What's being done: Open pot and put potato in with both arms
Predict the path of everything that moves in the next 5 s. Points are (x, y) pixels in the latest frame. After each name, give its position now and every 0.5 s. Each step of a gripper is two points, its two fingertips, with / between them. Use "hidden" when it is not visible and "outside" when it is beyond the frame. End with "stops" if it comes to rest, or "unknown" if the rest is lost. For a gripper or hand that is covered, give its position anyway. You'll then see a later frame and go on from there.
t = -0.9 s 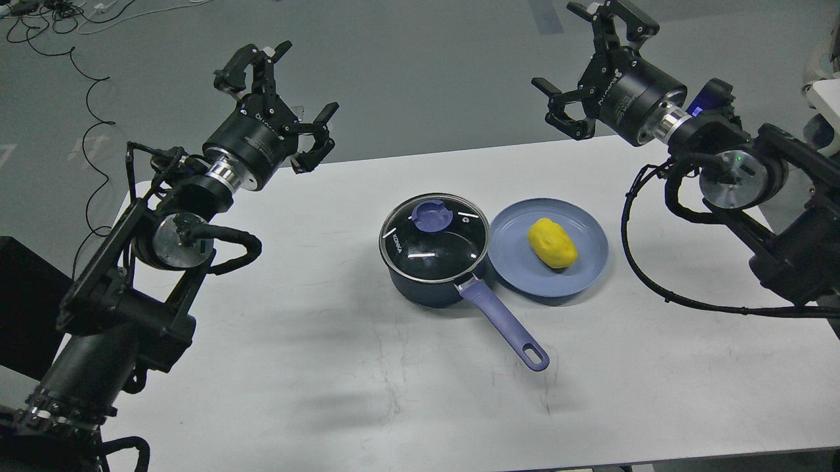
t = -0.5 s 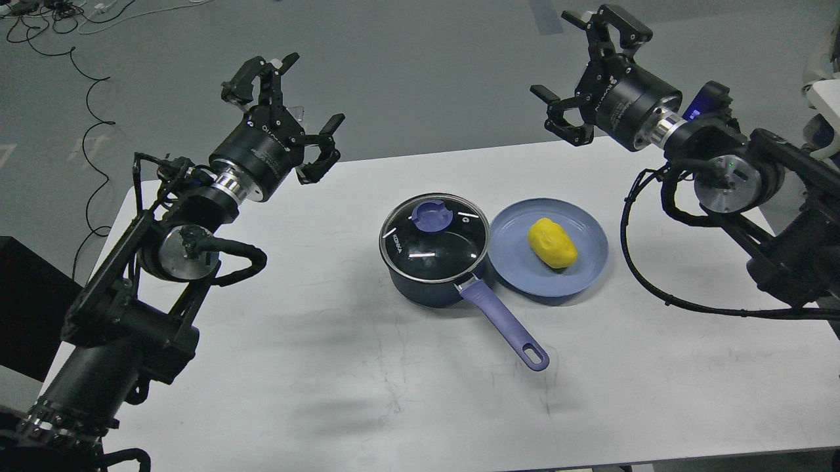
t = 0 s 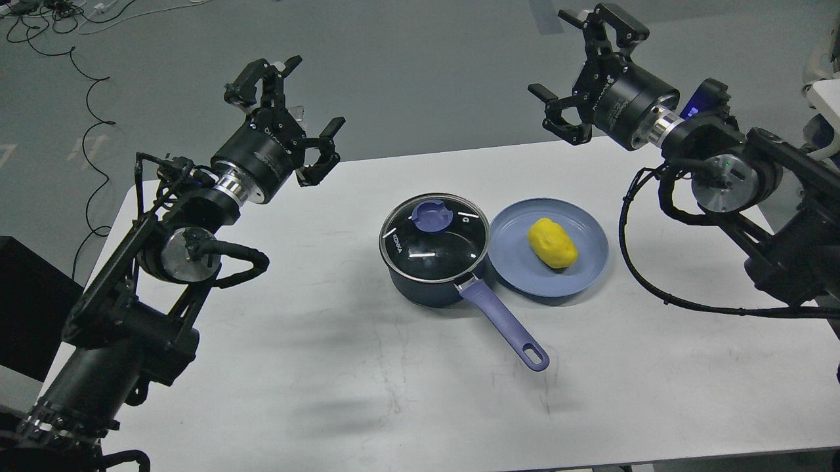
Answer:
glass lid with blue knob: (434, 237) (434, 237) (434, 237) (434, 237) (434, 237) (434, 237) (434, 237) (434, 237) (434, 237) (438, 235) (418, 227)
robot's left gripper: (290, 53)/(334, 108) (295, 64)/(338, 117) (303, 55)/(347, 108) (324, 55)/(333, 105) (481, 148)/(435, 123) (463, 200)/(423, 165) (470, 223)/(434, 185) (459, 230)/(423, 194) (455, 226)/(427, 199) (452, 221)/(434, 204) (439, 194)/(421, 176)
robot's right gripper: (566, 12)/(534, 80) (567, 11)/(536, 79) (567, 15)/(537, 83) (589, 13)/(554, 80) (683, 49)/(638, 106) (714, 65)/(668, 120) (722, 71)/(676, 125) (721, 72)/(676, 126) (720, 72)/(675, 126) stops

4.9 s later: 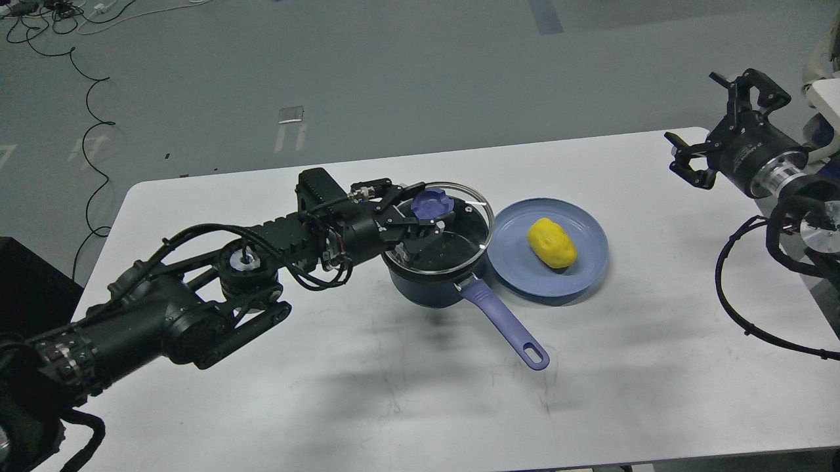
glass lid with blue knob: (437, 228) (325, 221) (292, 250) (298, 280) (304, 287) stops
yellow potato: (553, 243) (553, 243) (553, 243) (553, 243) (553, 243) (553, 243) (553, 243) (553, 243) (552, 241) (534, 209) (468, 207)
robot's left gripper: (454, 210)/(436, 192) (306, 177)/(285, 161) (300, 253)/(281, 239) (310, 263)/(291, 250) (319, 275)/(289, 255) (327, 282)/(289, 258) (287, 141)/(257, 152) (188, 43)/(207, 99) (186, 46)/(209, 103) (185, 58)/(206, 113) (186, 57)/(206, 113)
robot's right gripper: (717, 75)/(672, 129) (702, 79)/(660, 134) (695, 83)/(656, 138) (703, 79)/(663, 135) (703, 80)/(663, 135) (703, 79)/(664, 135) (634, 65)/(626, 120) (532, 216)/(569, 206) (529, 242)/(560, 227) (530, 241)/(545, 232) (432, 201)/(449, 188)

